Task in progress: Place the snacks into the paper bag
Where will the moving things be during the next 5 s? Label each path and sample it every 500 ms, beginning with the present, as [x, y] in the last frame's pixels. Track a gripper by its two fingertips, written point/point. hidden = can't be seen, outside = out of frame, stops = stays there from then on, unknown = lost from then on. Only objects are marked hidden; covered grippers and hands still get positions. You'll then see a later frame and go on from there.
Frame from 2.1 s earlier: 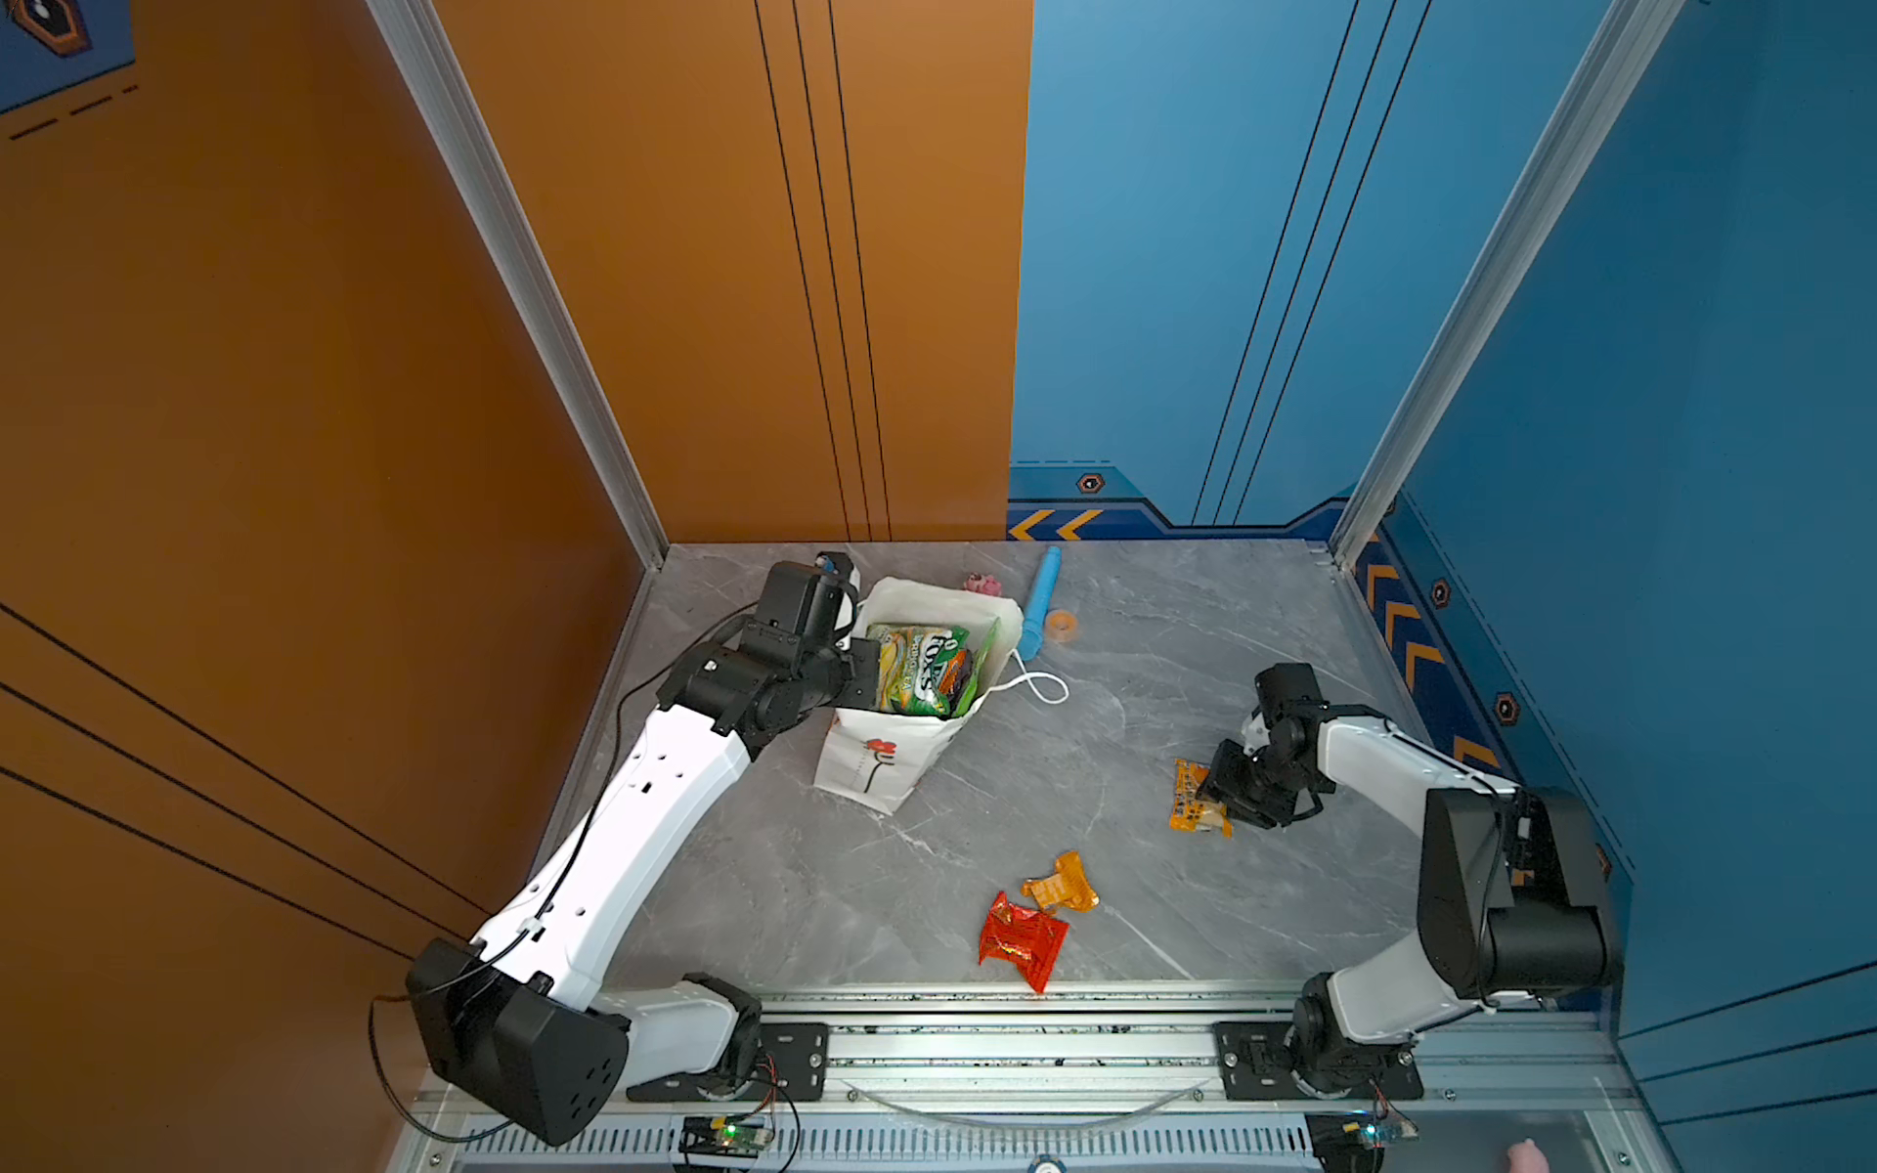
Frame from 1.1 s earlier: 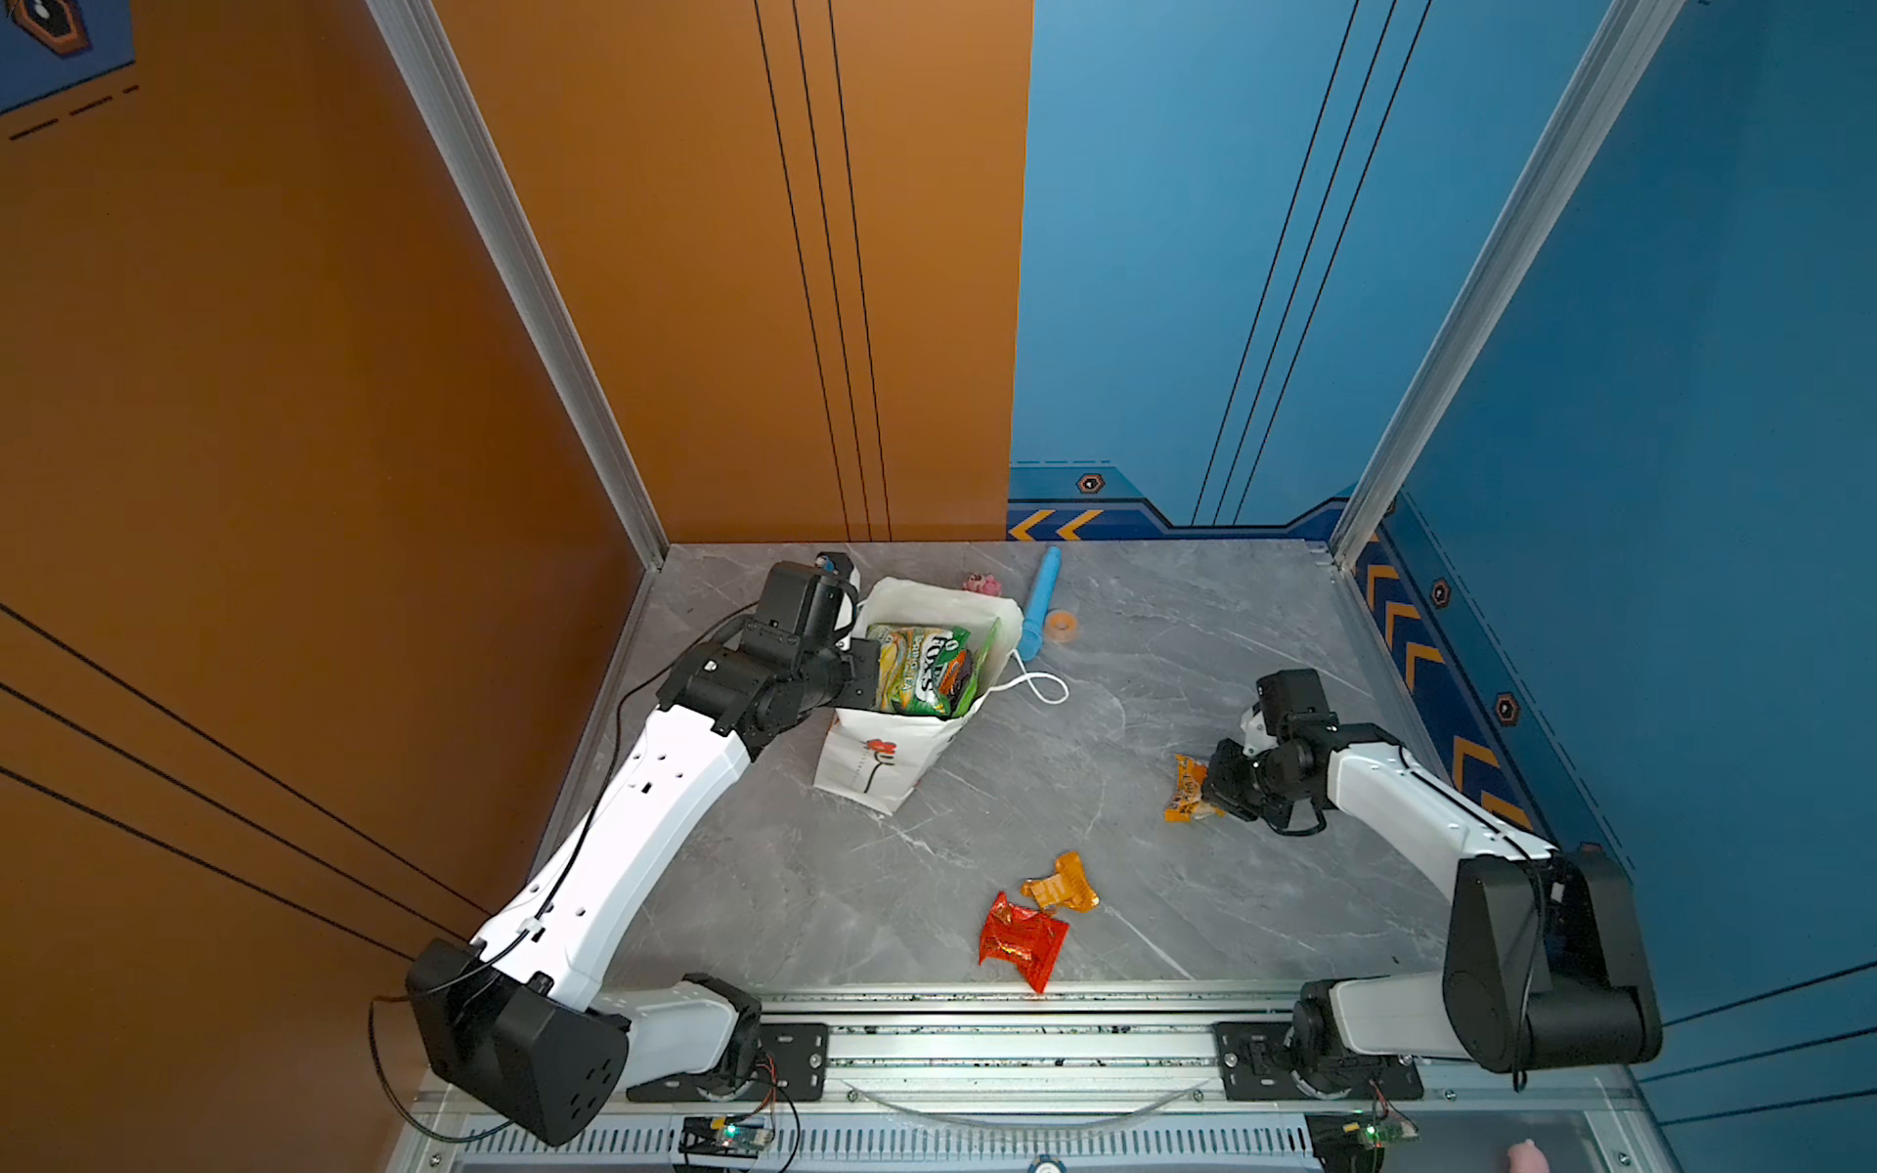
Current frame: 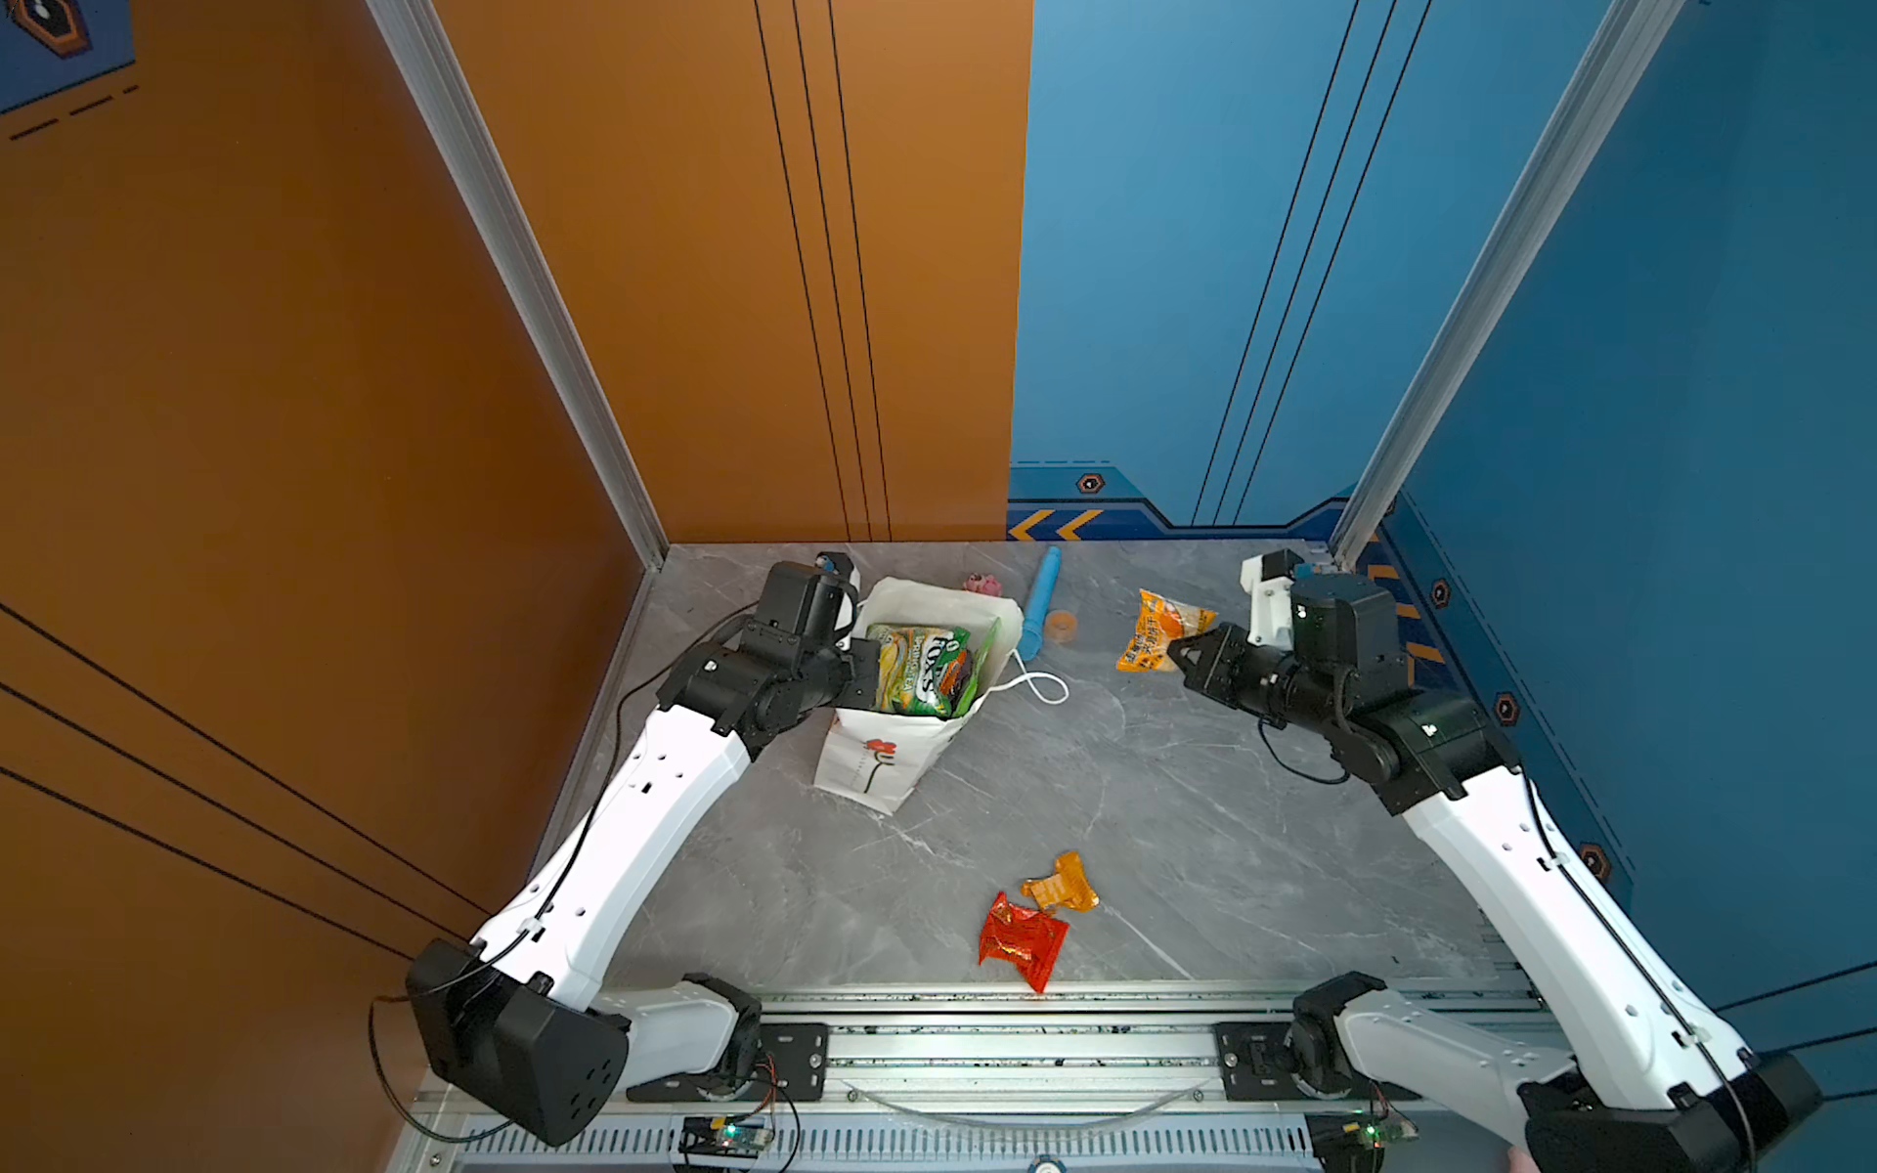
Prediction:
orange patterned snack packet: [1167, 630] [1053, 598] [963, 621] [929, 649] [918, 666] stops
robot's right gripper: [1171, 649]/[1172, 649] [1057, 611]/[1058, 612] [975, 631]/[977, 631] [944, 647]/[946, 647] [941, 669]/[942, 669] [936, 671]/[938, 671] [919, 673]/[923, 673] [909, 676]/[937, 675] [923, 665]/[957, 662] [982, 697]/[1018, 687] [1060, 803]/[1094, 785]

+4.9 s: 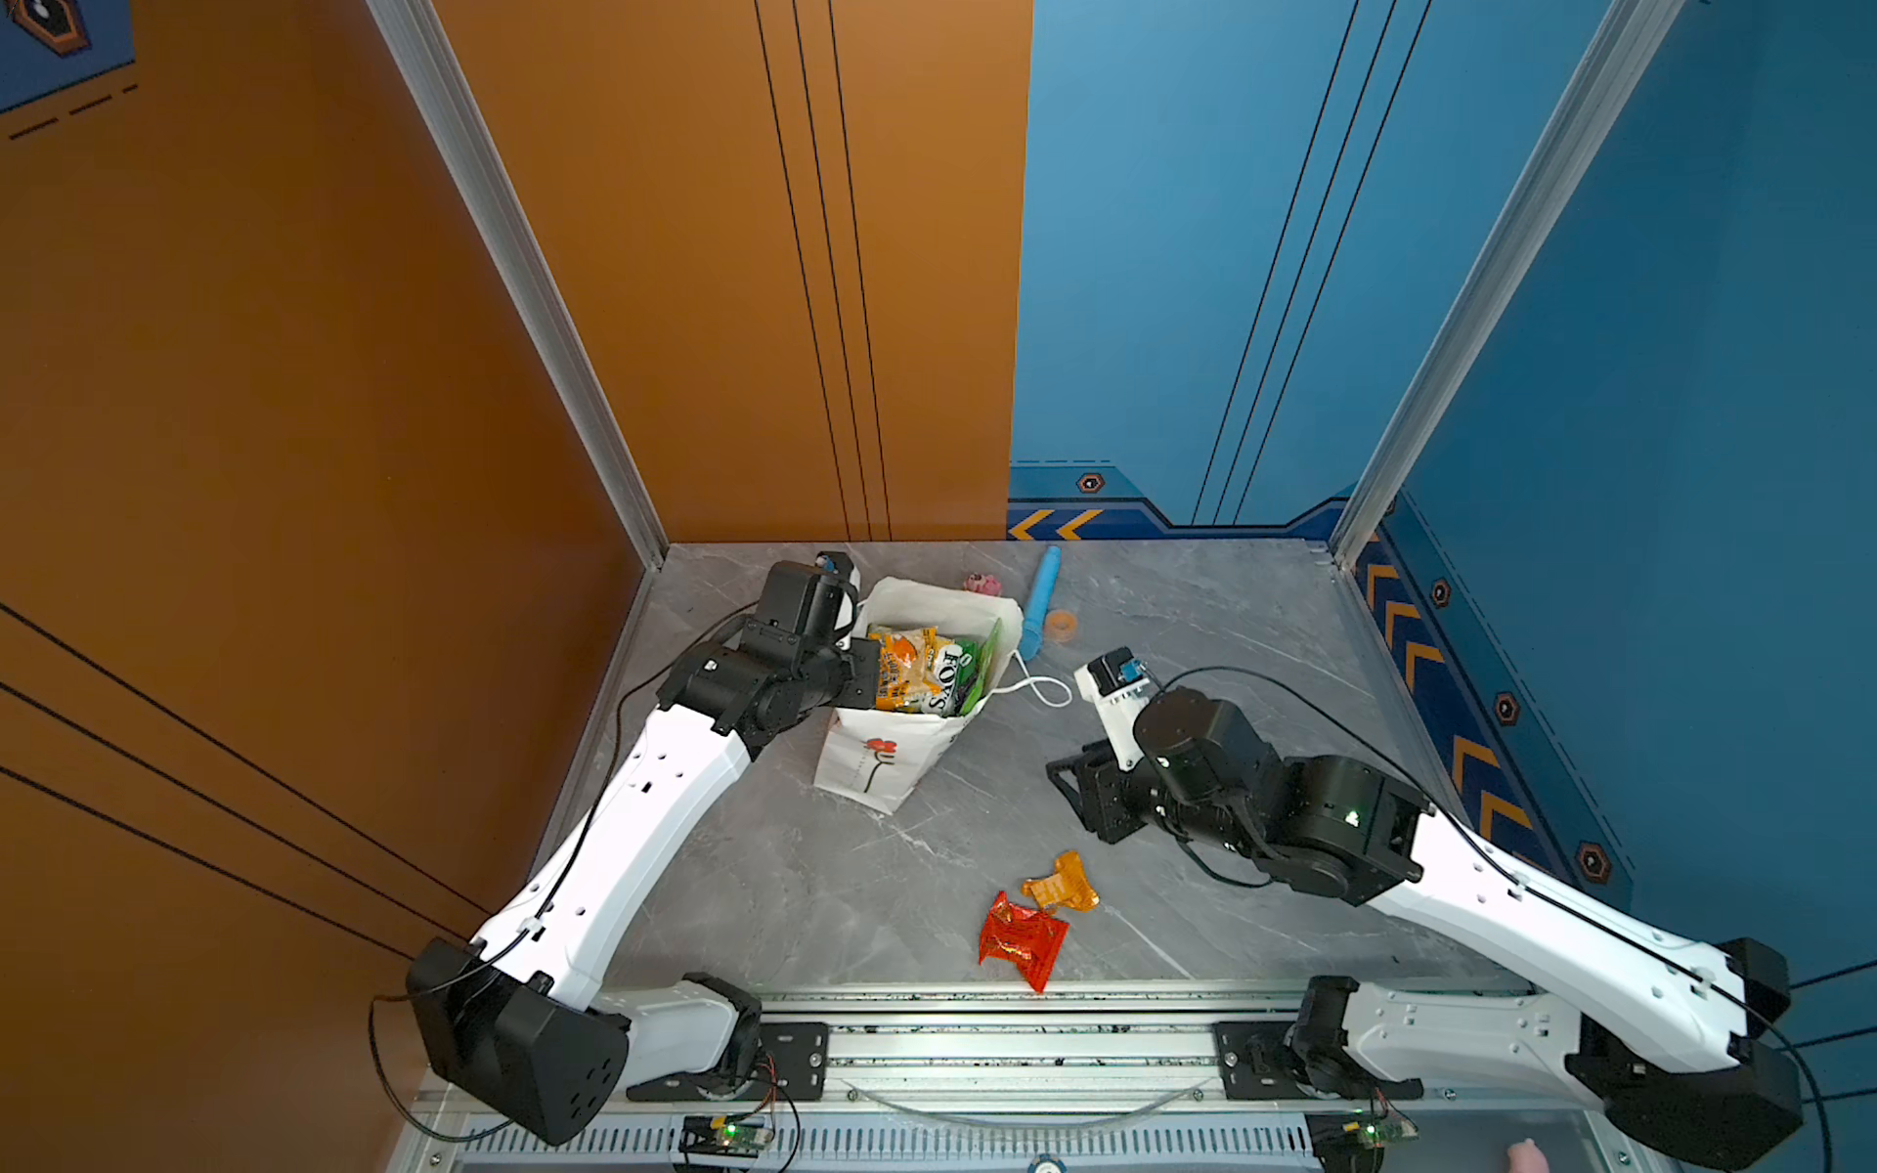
red snack packet: [1021, 941] [1021, 941] hidden [1021, 935] [1021, 933] [1016, 928] [1013, 927] [1008, 902] hidden [1003, 754] [962, 648]
robot's right gripper: [1049, 772]/[1083, 755] [1042, 894]/[1074, 871] [1002, 980]/[1030, 943] [996, 989]/[1017, 951] [1002, 964]/[1022, 930] [991, 966]/[1015, 923] [999, 946]/[1002, 940] [992, 910]/[994, 908] [1004, 826]/[1006, 824] [999, 733]/[1001, 731] [962, 642]/[965, 640]

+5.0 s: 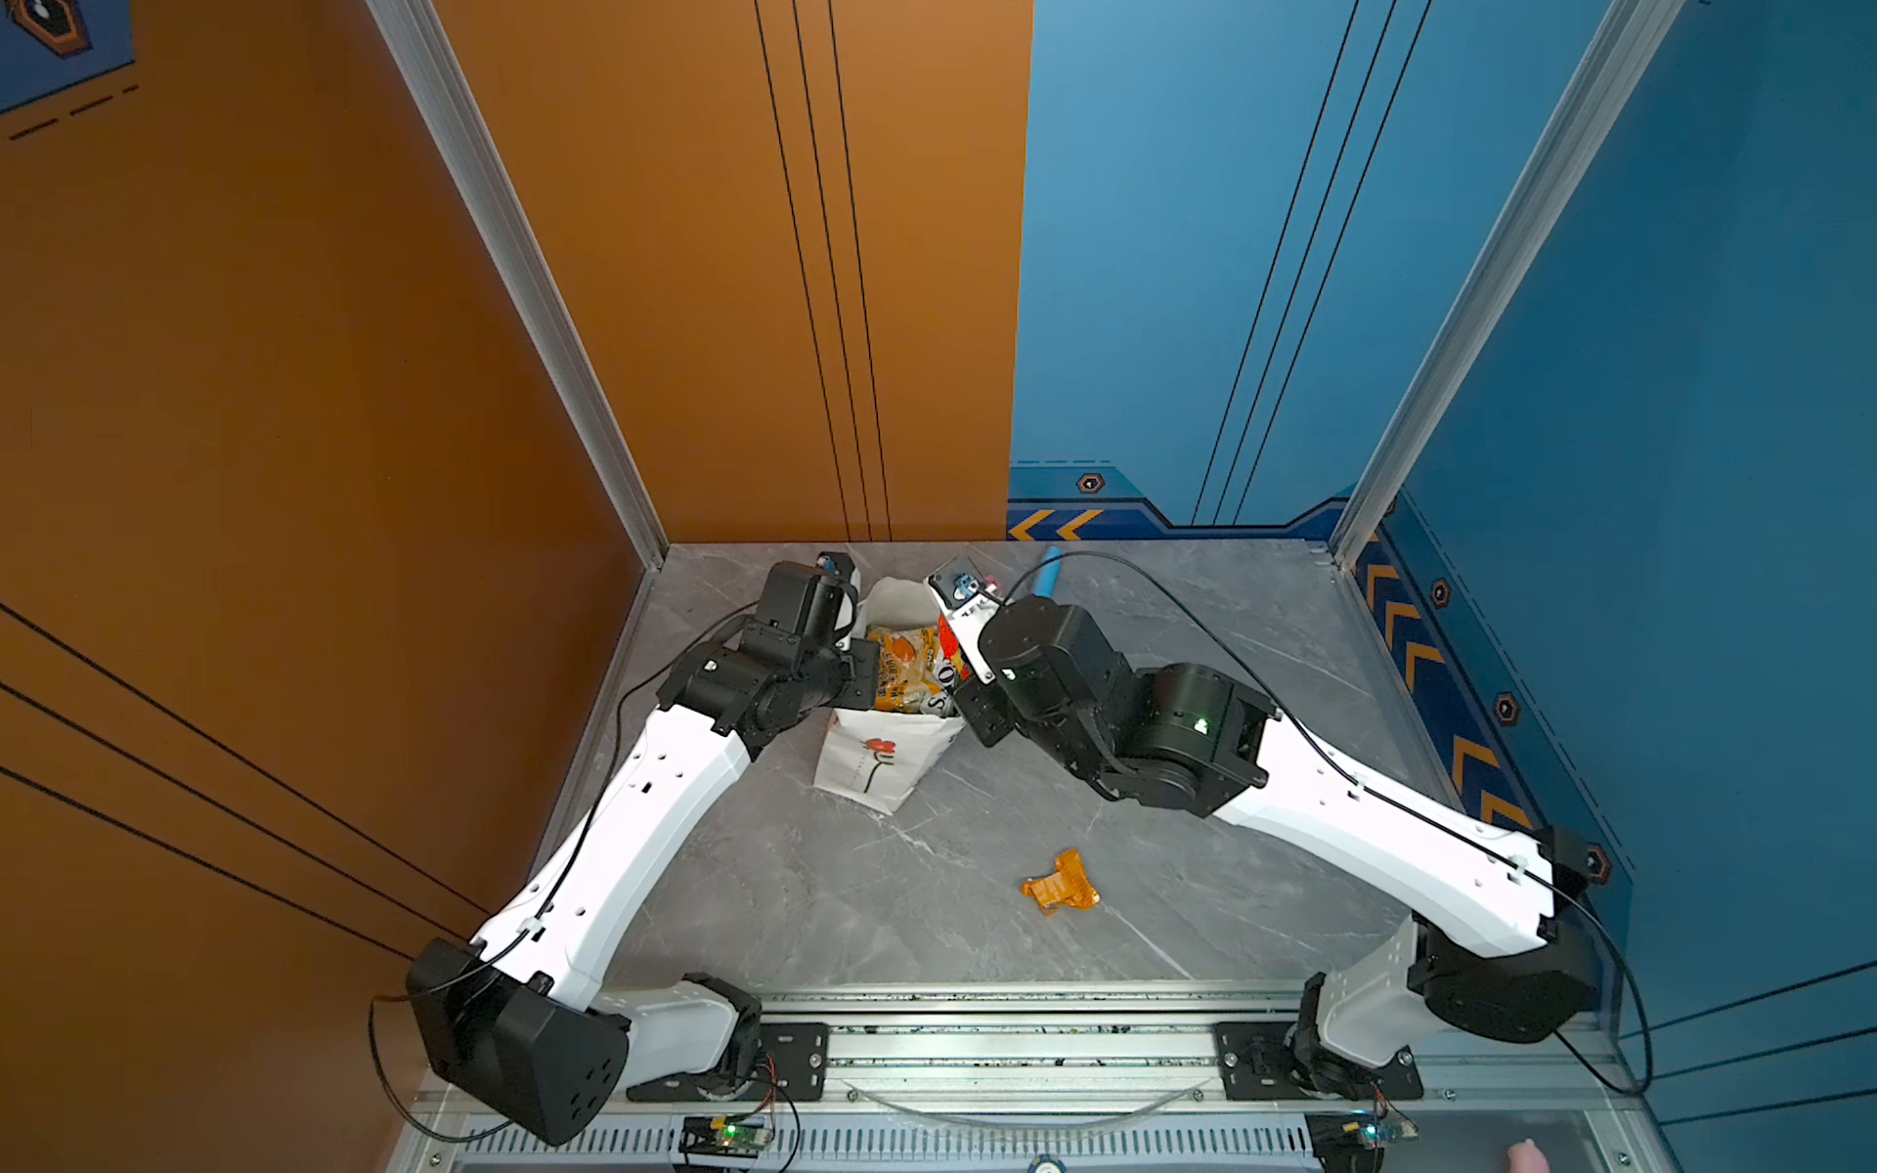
red snack packet: [962, 648] [950, 610] [931, 623] [912, 636] hidden hidden [918, 636] stops
robot's right gripper: [962, 642]/[965, 640] [949, 622]/[951, 621] [939, 636]/[940, 635] [916, 642]/[918, 640] [909, 638]/[911, 637] [899, 645]/[916, 634] [901, 642]/[935, 622] [951, 720]/[993, 691] [989, 822]/[1029, 787] [1049, 858]/[1097, 837] [1041, 882]/[1100, 866]

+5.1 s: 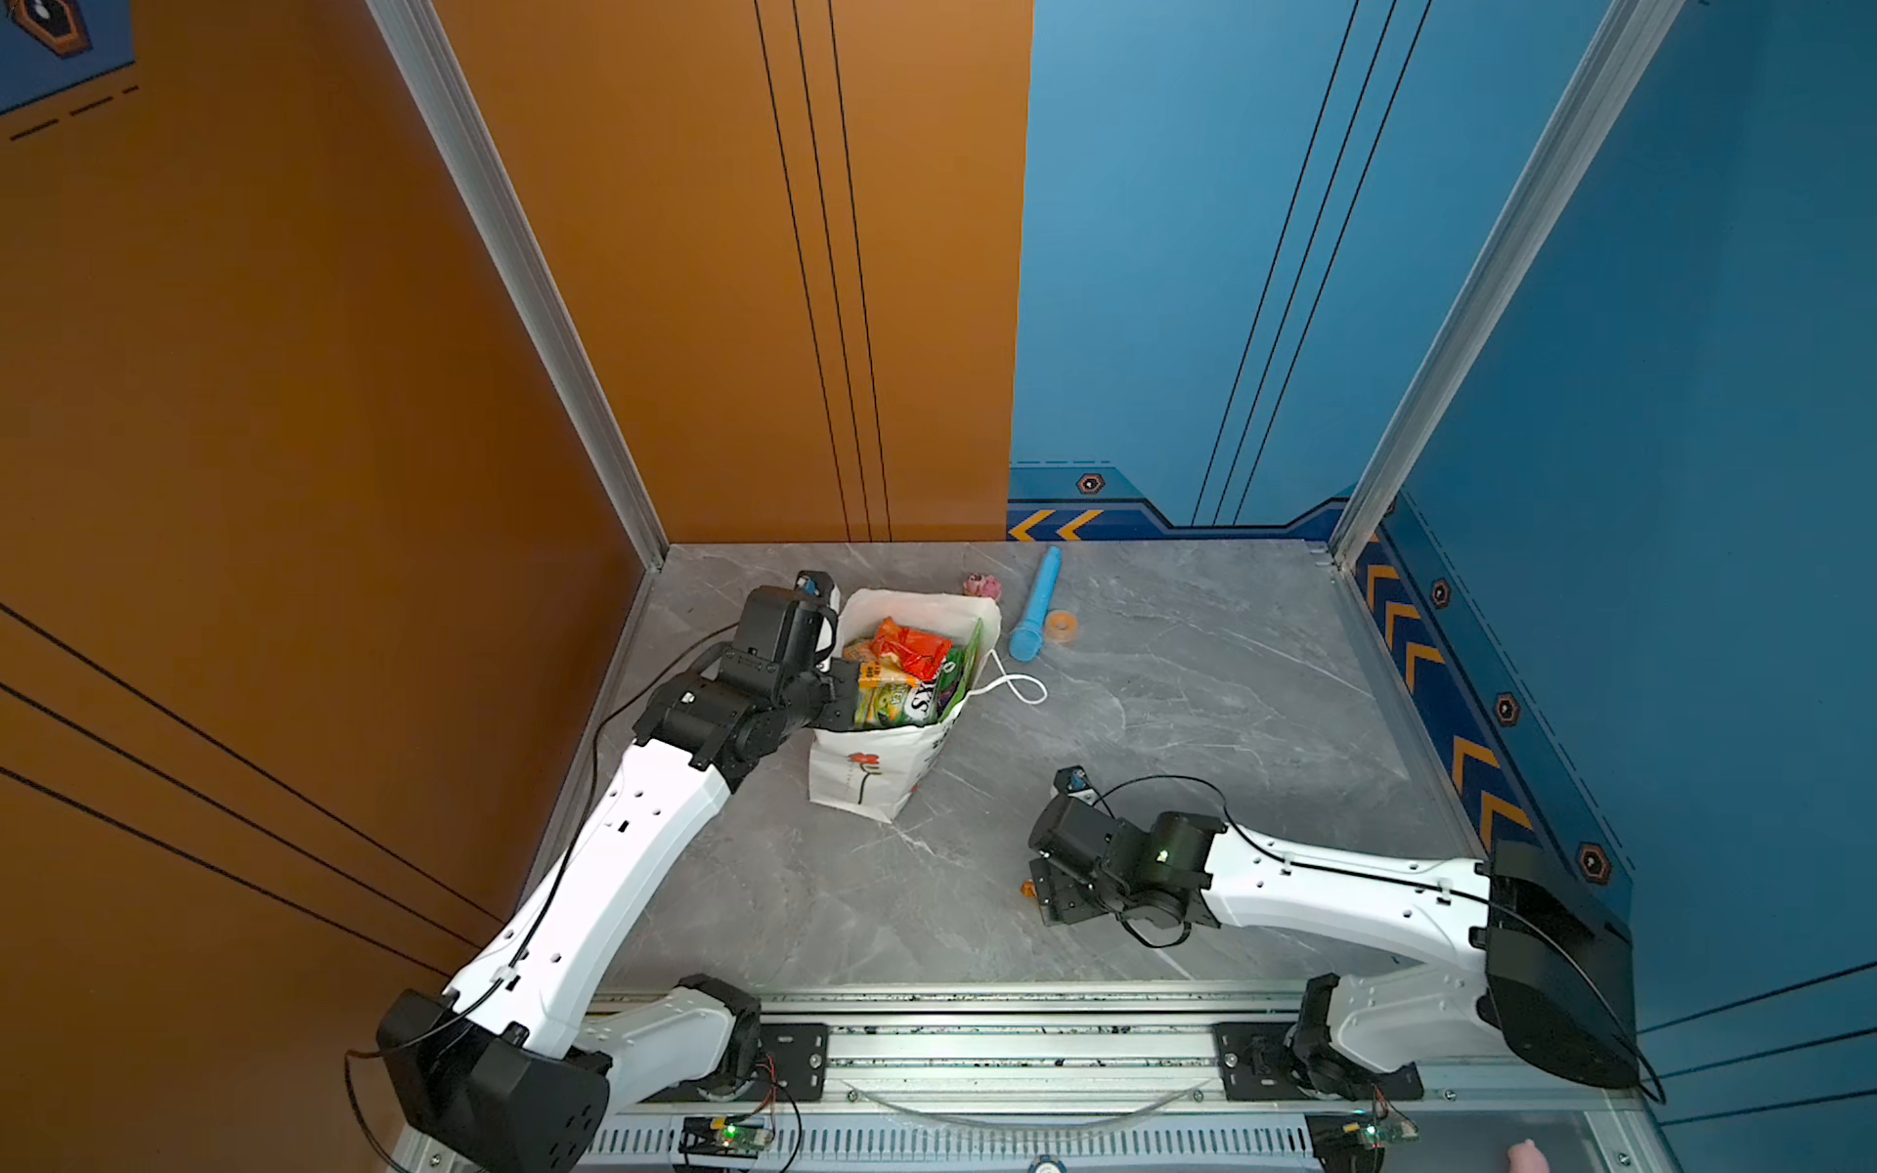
small orange snack packet: [1059, 883] hidden hidden hidden [1050, 859] [1069, 811] [1073, 675] [978, 638] [908, 650] [877, 666] [862, 672]
robot's right gripper: [1039, 888]/[1101, 871] [1036, 905]/[1103, 886] [1028, 907]/[1086, 891] [1037, 904]/[1065, 895] [1036, 890]/[1065, 882] [1050, 826]/[1080, 819] [1053, 696]/[1086, 689] [957, 663]/[989, 652] [897, 688]/[926, 677] [881, 690]/[910, 680] [873, 709]/[902, 698]

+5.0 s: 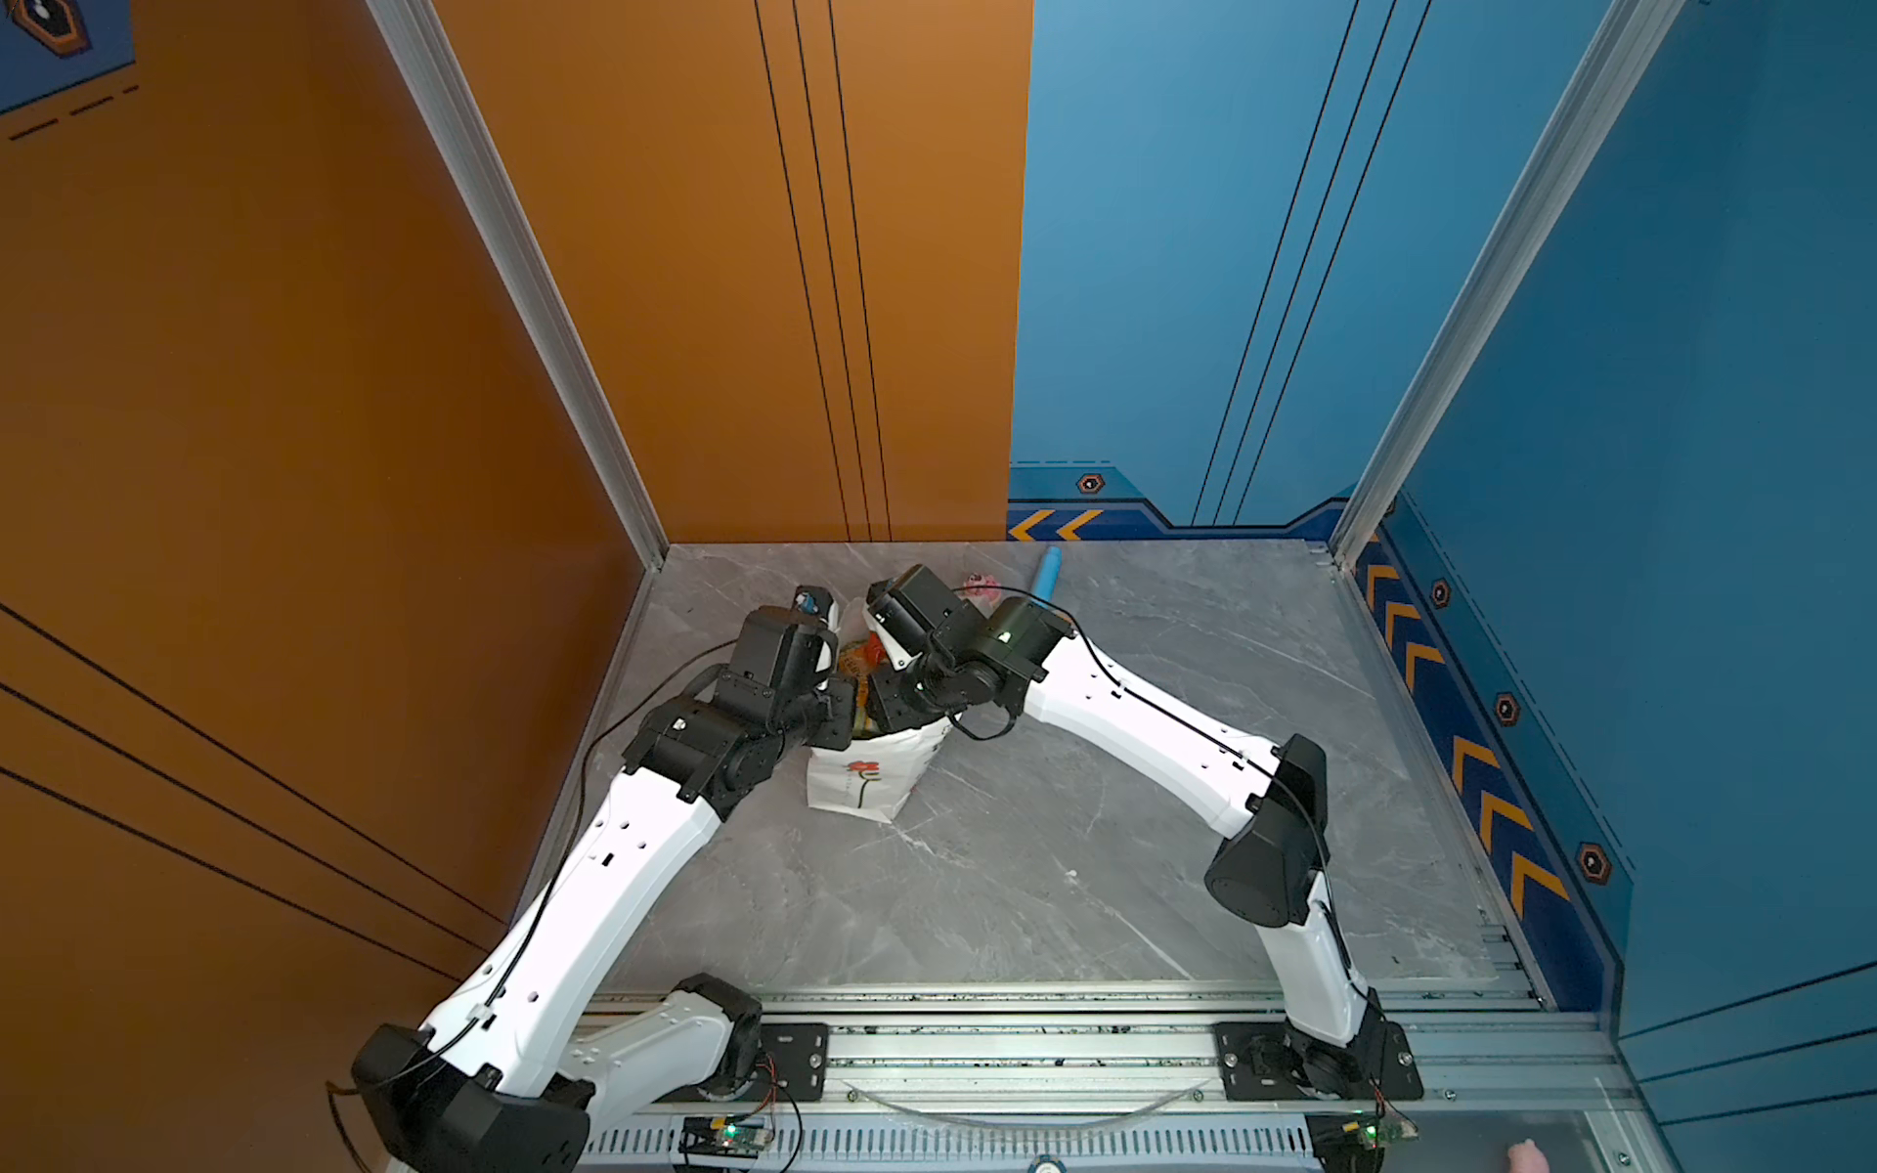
white paper bag with red flower: [895, 704] [895, 704] [895, 704] [895, 704] [894, 703] [891, 701] [887, 699] [919, 703] [994, 737] [1033, 751] [1038, 751]
orange patterned snack packet: [874, 701] [874, 704] [877, 705] [880, 706] [883, 707] [884, 705] [885, 704] [912, 706] hidden hidden [1023, 738]
red snack packet: [895, 651] [895, 651] [899, 651] [903, 651] [906, 651] [904, 650] [901, 649] [920, 641] [994, 668] [1033, 683] [1027, 687]
small orange snack packet: [862, 672] [865, 674] [867, 675] [869, 677] [871, 678] [872, 679] [873, 680] [902, 680] hidden hidden [1016, 715]
green and yellow snack bag: hidden hidden hidden hidden [912, 695] [911, 696] [910, 697] [936, 693] [1006, 716] [1043, 726] [1046, 727]
robot's left gripper: [843, 691]/[843, 691] [842, 691]/[842, 691] [842, 691]/[842, 691] [842, 691]/[842, 691] [842, 691]/[842, 691] [842, 691]/[842, 691] [842, 691]/[842, 691] [871, 683]/[871, 683] [989, 743]/[989, 743] [996, 711]/[1020, 714] [966, 696]/[1016, 703]
robot's right gripper: [873, 709]/[902, 698] [864, 714]/[903, 699] [874, 692]/[916, 676] [948, 666]/[997, 651] [964, 676]/[1011, 671] [949, 685]/[982, 682] [948, 687]/[956, 686] [943, 683]/[944, 683] [1053, 700]/[1055, 700] [1080, 678]/[1091, 678] [1086, 658]/[1123, 661]

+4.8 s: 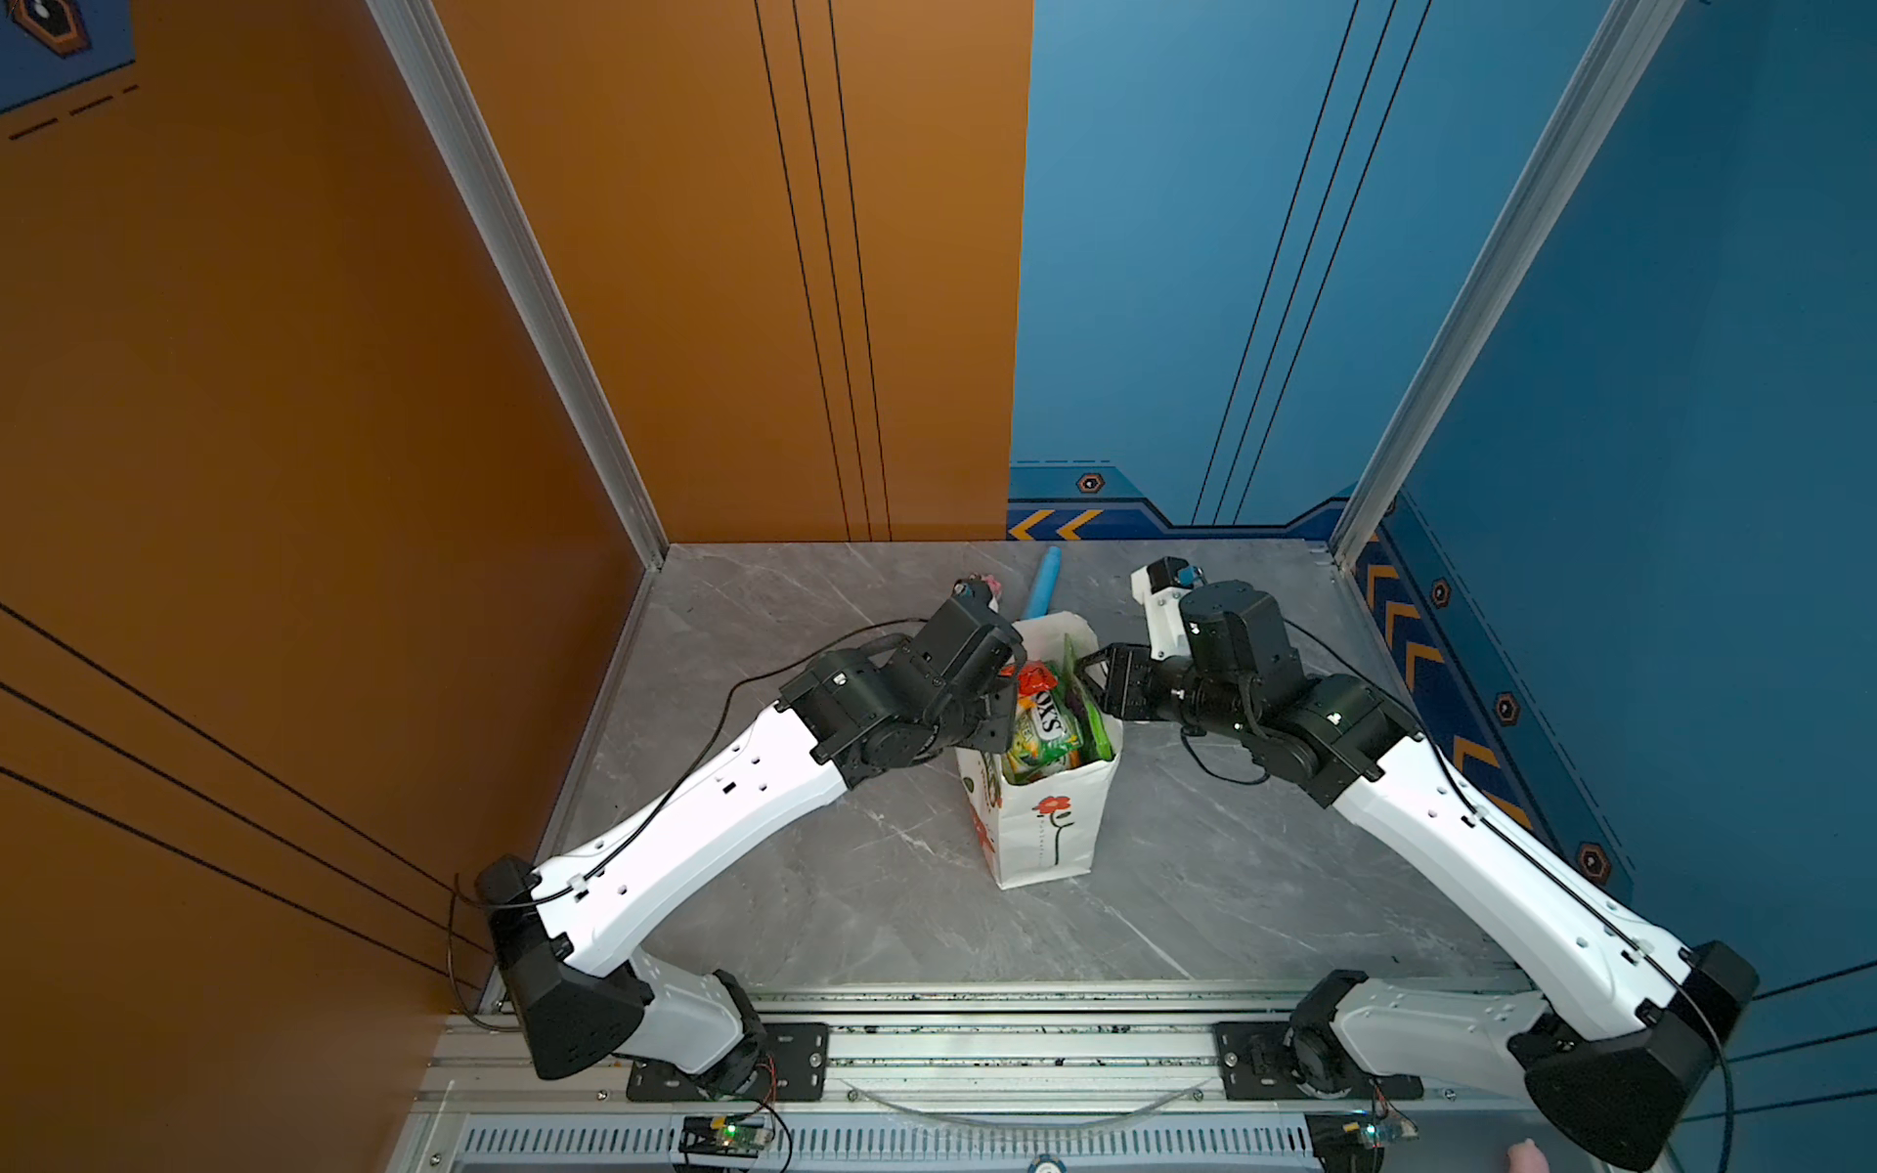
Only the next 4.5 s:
robot's left gripper: [979, 702]/[1021, 708] [923, 685]/[989, 699] [814, 698]/[899, 701] [732, 739]/[816, 719] [717, 752]/[796, 743] [745, 731]/[818, 738] [734, 717]/[804, 717] stops
robot's right gripper: [1076, 667]/[1105, 669] [1091, 654]/[1135, 659] [1120, 643]/[1188, 649] [1232, 668]/[1313, 685] [1259, 741]/[1341, 768] [1265, 742]/[1346, 768] [1257, 723]/[1337, 744] [1229, 699]/[1303, 712] stops

